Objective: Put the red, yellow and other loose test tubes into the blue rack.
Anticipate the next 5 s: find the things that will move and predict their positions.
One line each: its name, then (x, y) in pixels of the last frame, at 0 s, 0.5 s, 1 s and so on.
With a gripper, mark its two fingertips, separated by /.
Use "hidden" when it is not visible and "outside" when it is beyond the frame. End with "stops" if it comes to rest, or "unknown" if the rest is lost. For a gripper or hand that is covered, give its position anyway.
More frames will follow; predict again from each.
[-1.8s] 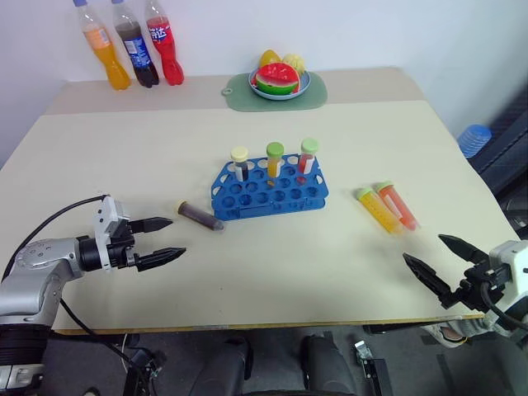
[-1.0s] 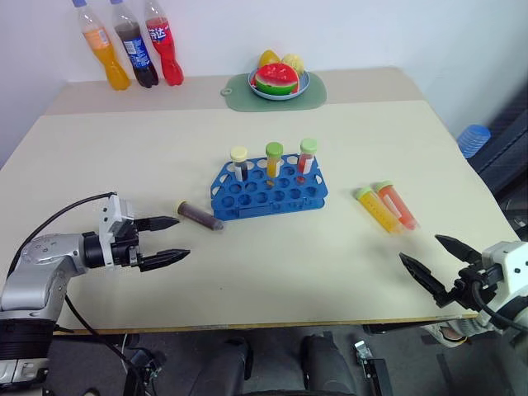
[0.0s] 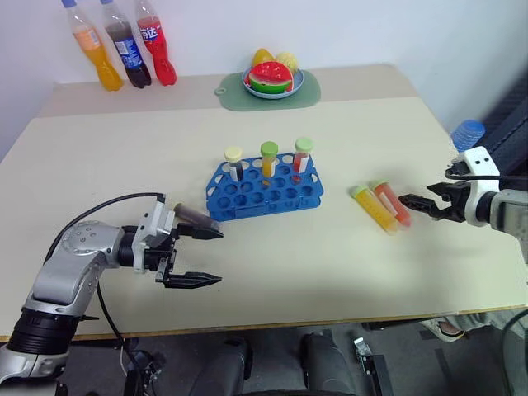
red test tube with green cap: (392, 204) (391, 205) (386, 203) (384, 199) (340, 167) (322, 161) (311, 165) (349, 218) (381, 254) (379, 256) (367, 235)
yellow test tube with green cap: (375, 210) (371, 211) (365, 210) (365, 210) hidden (363, 210) (363, 210) (363, 210) (363, 210) (369, 211) (371, 212)
left gripper: (224, 236)/(222, 279) (225, 237)/(227, 279) (226, 234)/(228, 276) (222, 232)/(225, 273) (221, 222)/(229, 257) (217, 217)/(229, 249) (216, 218)/(230, 249) (222, 222)/(235, 253) (228, 226)/(240, 259) (227, 232)/(239, 265) (225, 232)/(238, 265)
right gripper: (398, 198)/(427, 187) (378, 199)/(403, 188) (373, 203)/(396, 193) (373, 200)/(389, 191) (328, 166)/(348, 160) (310, 157)/(330, 155) (300, 160)/(320, 158) (336, 216)/(354, 209) (365, 255)/(383, 243) (360, 257)/(382, 243) (353, 232)/(371, 221)

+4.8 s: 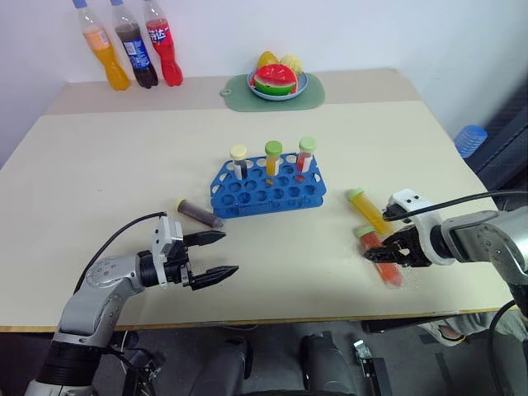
red test tube with green cap: (379, 257) (350, 202) (324, 160) (305, 170) (296, 173) (299, 178) stops
yellow test tube with green cap: (371, 212) (369, 212) (366, 211) (360, 209) (359, 209) (359, 209) (360, 209) (360, 210) (349, 206) (318, 181) (283, 170)
dark test tube with cream cap: (199, 214) (198, 214) (196, 215) (191, 216) stops
blue test tube rack: (267, 186) (266, 187) (264, 187) (258, 187) stops
left gripper: (226, 234)/(239, 267) (223, 227)/(236, 260) (221, 221)/(232, 254) (218, 219)/(231, 251) (220, 223)/(233, 255) (229, 227)/(240, 260) (236, 230)/(244, 266) (235, 235)/(242, 273) (235, 236)/(242, 274) (232, 230)/(241, 266) (227, 223)/(238, 258)
right gripper: (364, 254)/(381, 243) (336, 200)/(356, 190) (311, 157)/(333, 150) (296, 164)/(314, 159) (296, 172)/(315, 165) (345, 194)/(373, 182) (368, 210)/(399, 197) (348, 207)/(372, 196) (334, 201)/(351, 193) (303, 174)/(323, 166) (271, 160)/(290, 154)

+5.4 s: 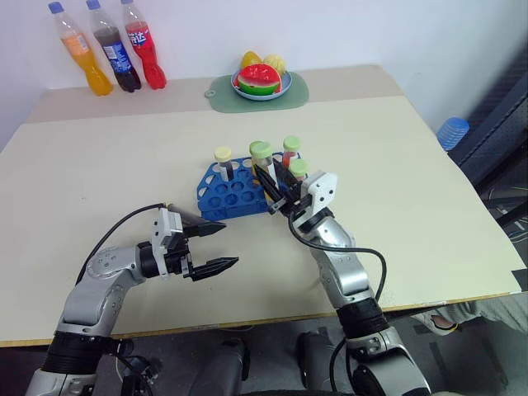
yellow test tube with green cap: (267, 172) (255, 163) (257, 168) (256, 169) (252, 169) (253, 170) (254, 172) (254, 172) (254, 172) (258, 172) (259, 169)
right gripper: (254, 164)/(272, 158) (241, 152)/(259, 146) (243, 159)/(262, 154) (242, 161)/(259, 156) (239, 159)/(257, 155) (239, 168)/(260, 158) (238, 178)/(264, 160) (238, 188)/(266, 165) (245, 202)/(270, 175) (249, 189)/(275, 167) (251, 174)/(269, 161)

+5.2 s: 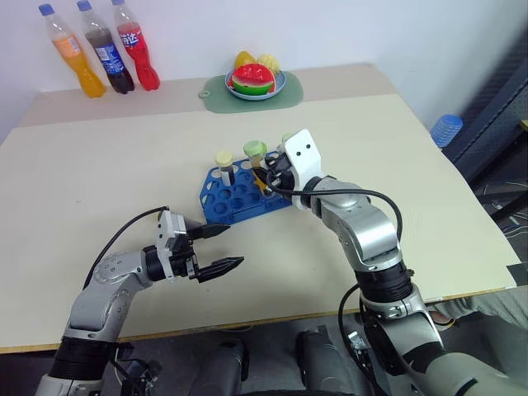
yellow test tube with green cap: (259, 168) (262, 169) (269, 174) (272, 179) (274, 184) (278, 186) stops
left gripper: (231, 226)/(245, 258) (231, 225)/(245, 258) (232, 223)/(245, 256) (223, 207)/(240, 235) (211, 187)/(233, 208) (188, 169)/(208, 192) (185, 168)/(189, 201) (193, 186)/(188, 220) (193, 198)/(182, 232) (195, 203)/(181, 237) (188, 206)/(177, 235)
right gripper: (252, 168)/(266, 159) (256, 170)/(270, 161) (262, 175)/(277, 167) (302, 173)/(328, 166) (350, 169)/(391, 163) (358, 193)/(402, 181) (323, 242)/(355, 215) (317, 242)/(346, 214) (311, 239)/(341, 210) (309, 240)/(338, 211) (308, 241)/(336, 213)

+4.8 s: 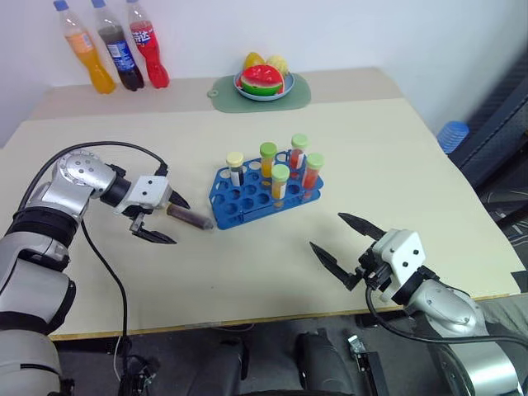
red test tube with green cap: (311, 175) (311, 175) (311, 175) (314, 176) (319, 177) (319, 177) (321, 177) (321, 177) (322, 178) (321, 178) (317, 177)
yellow test tube with green cap: (279, 186) (279, 186) (280, 186) (282, 186) (288, 186) (288, 186) (289, 186) (289, 186) (290, 186) (289, 186) (285, 186)
dark test tube with cream cap: (189, 216) (189, 216) (189, 216) (192, 216) (197, 214) (196, 214) (209, 205) (210, 205) (211, 205) (201, 204) (189, 187)
blue test tube rack: (265, 190) (265, 190) (266, 190) (269, 190) stops
left gripper: (191, 208)/(177, 243) (184, 203)/(179, 223) (177, 199)/(181, 204) (185, 199)/(183, 210) (188, 195)/(176, 219) (193, 200)/(176, 223) (199, 196)/(183, 216) (205, 186)/(191, 208) (218, 196)/(200, 212) (212, 195)/(200, 204) (194, 177)/(201, 179)
right gripper: (309, 241)/(337, 213) (307, 241)/(333, 212) (305, 240)/(329, 211) (304, 241)/(326, 212) (307, 243)/(328, 214) (308, 243)/(328, 214) (309, 242)/(330, 214) (314, 240)/(337, 212) (314, 238)/(337, 210) (318, 239)/(342, 212) (329, 242)/(355, 218)

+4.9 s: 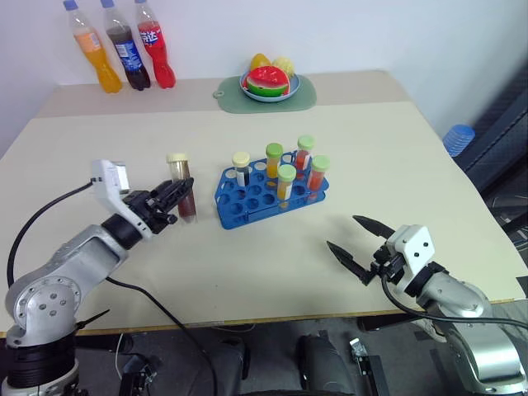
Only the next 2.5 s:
dark test tube with cream cap: (182, 187) (218, 184) (254, 180) (262, 183) (258, 194) (256, 195)
left gripper: (186, 178)/(194, 179) (222, 174)/(230, 179) (257, 170)/(266, 179) (260, 173)/(273, 186) (254, 177)/(271, 198) (212, 175)/(235, 188)
right gripper: (327, 241)/(352, 216) (336, 246)/(368, 226) (346, 251)/(384, 237) (345, 247)/(382, 232) (343, 247)/(379, 231) (369, 218)/(411, 213)

